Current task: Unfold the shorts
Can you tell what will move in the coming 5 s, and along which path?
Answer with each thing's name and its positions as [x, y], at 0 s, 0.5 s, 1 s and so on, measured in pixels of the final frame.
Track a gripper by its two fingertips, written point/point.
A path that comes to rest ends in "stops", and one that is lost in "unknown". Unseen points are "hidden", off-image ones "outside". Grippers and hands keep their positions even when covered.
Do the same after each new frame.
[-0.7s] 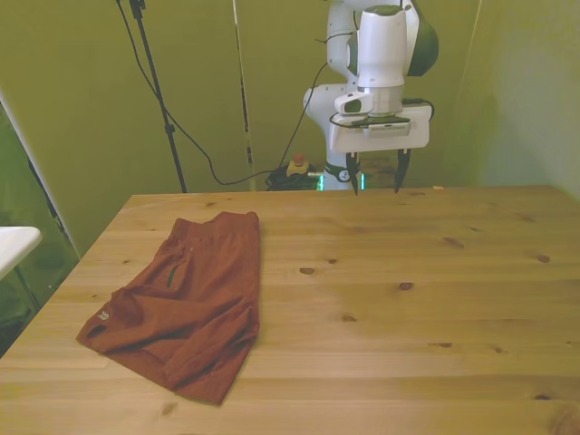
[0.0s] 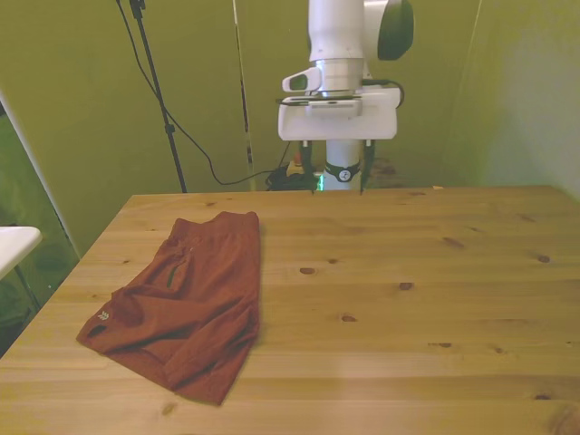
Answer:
rust-red shorts: [186, 309] [186, 309] [186, 309] [186, 309] [186, 309] [186, 309] [186, 309] [195, 310] [236, 317] [246, 319] [246, 319]
gripper: [311, 191]/[355, 192] [195, 208]/[231, 216] [130, 258]/[152, 272] [120, 295]/[135, 313] [120, 307]/[134, 326] [124, 315]/[132, 325] [128, 319]/[130, 321] [182, 304]/[182, 304] [386, 281]/[386, 281] [393, 284]/[393, 284] [246, 233]/[262, 236]

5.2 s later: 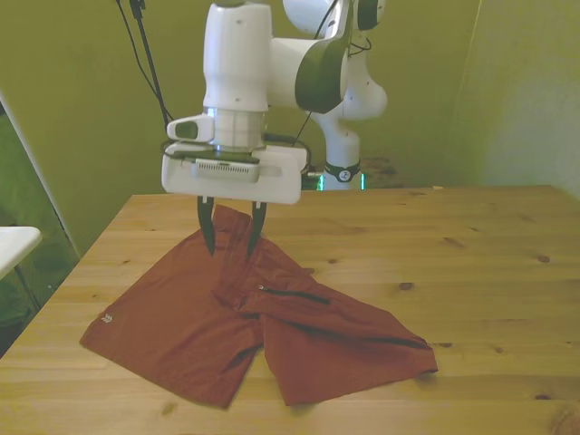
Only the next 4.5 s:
rust-red shorts: [246, 319] [246, 319] [246, 319] [246, 319] [246, 319] [257, 318] [268, 318] [278, 315] [295, 290] [296, 290]
gripper: [216, 253]/[244, 255] [192, 272]/[236, 267] [198, 296]/[242, 288] [208, 302]/[242, 295] [222, 304]/[237, 301] [239, 304]/[240, 303] [320, 272]/[320, 272] [367, 236]/[367, 236] [358, 209]/[358, 209] [359, 206]/[367, 204]

